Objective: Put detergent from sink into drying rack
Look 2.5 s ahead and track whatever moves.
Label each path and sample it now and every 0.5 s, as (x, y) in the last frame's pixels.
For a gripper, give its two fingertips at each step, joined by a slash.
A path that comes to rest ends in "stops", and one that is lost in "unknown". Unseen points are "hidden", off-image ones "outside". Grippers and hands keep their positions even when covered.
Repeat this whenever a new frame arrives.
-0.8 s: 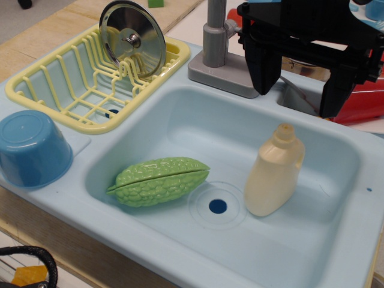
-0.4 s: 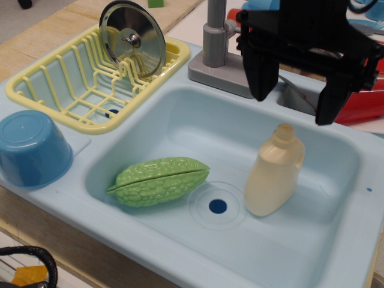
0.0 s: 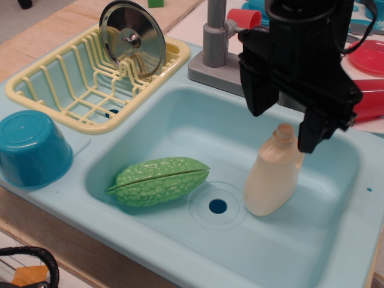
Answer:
cream detergent bottle: (274, 173) (274, 173) (267, 166) (223, 96) (165, 55) (109, 33)
black robot gripper: (256, 115)/(305, 152) (259, 145)/(297, 175) (254, 147)/(284, 170) (212, 77)/(238, 97) (158, 37)/(177, 55) (106, 15)/(117, 30)

